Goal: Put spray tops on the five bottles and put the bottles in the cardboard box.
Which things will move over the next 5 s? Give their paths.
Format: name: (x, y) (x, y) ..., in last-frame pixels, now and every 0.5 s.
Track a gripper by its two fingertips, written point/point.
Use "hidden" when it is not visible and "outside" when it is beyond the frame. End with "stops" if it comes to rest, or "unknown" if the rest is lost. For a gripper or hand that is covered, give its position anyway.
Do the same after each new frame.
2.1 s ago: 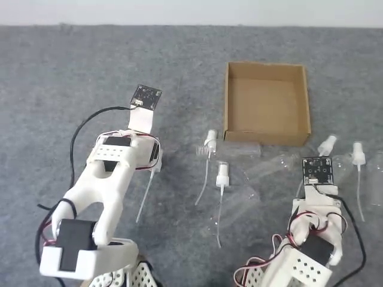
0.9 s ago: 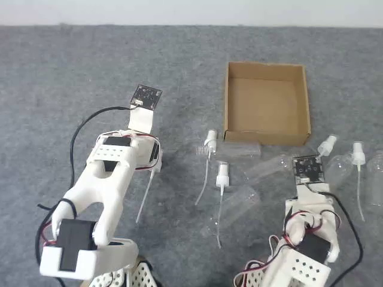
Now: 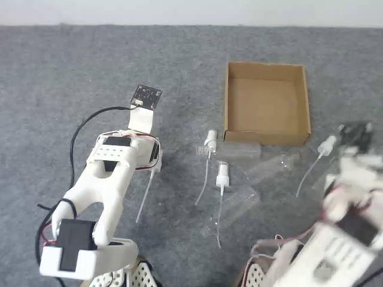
white spray top with tube: (151, 181) (151, 181) (151, 181) (151, 181) (151, 181) (151, 181) hidden hidden hidden (116, 86) (125, 89)
left gripper: (150, 161)/(162, 163) (150, 161)/(162, 163) (150, 161)/(162, 162) (151, 159)/(162, 160) (151, 157)/(163, 159) (150, 152)/(161, 154) (139, 138)/(151, 140) (125, 114)/(138, 115) (105, 78)/(120, 74) (92, 51)/(109, 44) (104, 58)/(120, 51)
right gripper: (332, 182)/(353, 182) (354, 174)/(369, 177) (372, 167)/(382, 173) (372, 165)/(382, 171) (371, 162)/(382, 169) (368, 156)/(381, 163) (353, 135)/(374, 140) (309, 129)/(334, 128) (223, 147)/(246, 135) (152, 161)/(173, 140) (148, 162)/(166, 140)

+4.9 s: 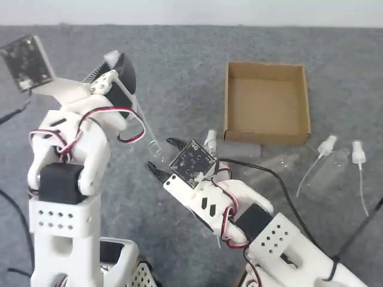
white spray top with tube: (127, 91) (116, 84) (138, 111) (156, 133) (160, 137) (164, 140) (167, 145) (167, 144) (198, 105) (192, 80) (190, 90)
clear plastic bottle: (169, 167) (170, 167) (170, 169) (172, 170) (176, 166) (181, 163) (181, 164) (181, 164) (207, 130) (197, 108) (191, 117)
left gripper: (108, 60)/(123, 53) (92, 51)/(107, 42) (118, 83)/(135, 78) (139, 108)/(157, 105) (136, 102)/(153, 101) (132, 97)/(149, 96) (151, 102)/(167, 104) (120, 90)/(138, 91) (145, 124)/(163, 126) (160, 133)/(192, 142) (162, 132)/(197, 145)
right gripper: (148, 162)/(166, 140) (148, 162)/(167, 141) (149, 166)/(168, 143) (151, 168)/(169, 144) (153, 162)/(173, 140) (156, 155)/(176, 136) (157, 156)/(176, 138) (157, 156)/(178, 138) (186, 116)/(211, 102) (180, 96)/(207, 86) (175, 104)/(202, 93)

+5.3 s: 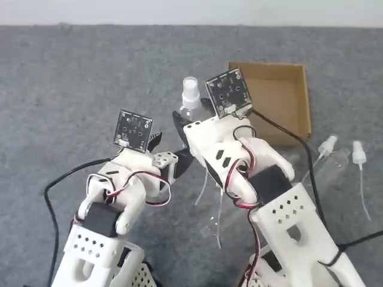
white spray top with tube: (190, 100) (238, 41) (252, 38) (249, 46) (249, 46) (249, 46) (250, 48) hidden hidden hidden hidden
clear plastic bottle: (190, 126) (238, 66) (247, 63) (245, 69) (245, 69) (245, 69) (245, 71) hidden hidden (247, 76) (247, 76)
left gripper: (162, 132)/(196, 145) (162, 132)/(197, 142) (163, 133)/(167, 134) stops
right gripper: (174, 111)/(201, 99) (219, 51)/(249, 45) (236, 46)/(262, 45) (235, 54)/(261, 53) (235, 54)/(261, 53) (235, 54)/(261, 53) (236, 53)/(263, 53) (239, 58)/(269, 57) (244, 42)/(274, 42) (256, 39)/(287, 39) (300, 83)/(328, 86)

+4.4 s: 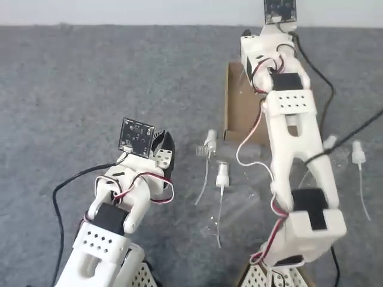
white spray top with tube: (207, 160) (207, 160) (207, 160) (207, 160) (207, 160) (207, 160) (200, 159) (182, 157) (164, 155) (150, 188) (148, 189)
white spray top with tube: (318, 159) (318, 159) (317, 159) (314, 156) (311, 154) (309, 151) stops
left gripper: (164, 130)/(168, 132) (164, 130)/(168, 132) (165, 131)/(169, 132) (169, 136)/(173, 137) (173, 140)/(177, 142) (186, 138)/(190, 141) (191, 137)/(197, 139) (182, 138)/(189, 141) (172, 139)/(181, 142) (160, 169)/(169, 173) (160, 170)/(169, 175)
right gripper: (247, 30)/(278, 30) (291, 74)/(320, 76) (325, 114)/(352, 119) (321, 141)/(349, 145) (317, 168)/(345, 171) (319, 178)/(346, 175) (321, 181)/(348, 175) stops

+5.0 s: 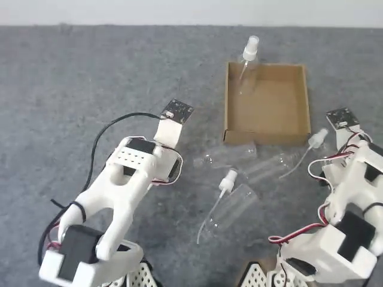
white spray top with tube: (148, 189) (148, 190) (151, 191) (156, 195) (161, 198) (165, 201) (165, 202) (166, 202) (166, 200) hidden hidden
white spray top with tube: (308, 150) (308, 150) (309, 151) (311, 152) (313, 153) stops
left gripper: (160, 170)/(169, 175) (159, 171)/(168, 175) (158, 171)/(166, 175) (155, 170)/(163, 173) (152, 168)/(159, 171) (153, 168)/(160, 171) (167, 175)/(173, 179) (169, 173)/(175, 178) (174, 182)/(183, 188) (166, 179)/(175, 184) (158, 175)/(168, 180)
right gripper: (321, 181)/(348, 175) (321, 181)/(348, 175) (322, 182)/(349, 175) (324, 183)/(351, 176) (326, 185)/(352, 177) (327, 186)/(353, 178) (327, 186)/(353, 178) (327, 187)/(353, 179) (327, 187)/(353, 179) (328, 192)/(354, 184) (328, 197)/(355, 188)

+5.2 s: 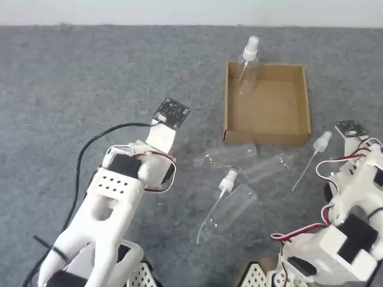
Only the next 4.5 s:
clear plastic bottle: hidden (349, 188) (347, 179) (347, 179) (347, 179) (347, 179) (347, 179) (347, 179) (344, 173) hidden
left gripper: (154, 173)/(165, 178) (155, 178)/(165, 182) (155, 179)/(165, 184) (155, 179)/(165, 184) (155, 179)/(165, 184) (155, 179)/(165, 184) (155, 179)/(165, 184) (155, 179)/(165, 184) (150, 165)/(160, 170) (128, 114)/(142, 116)
right gripper: (329, 199)/(355, 190) (332, 172)/(359, 169) (319, 184)/(348, 182) (322, 178)/(350, 179) (325, 178)/(353, 172) (328, 178)/(355, 172) (327, 175)/(354, 175) (323, 175)/(351, 175) (315, 156)/(343, 155) (280, 129)/(306, 124)

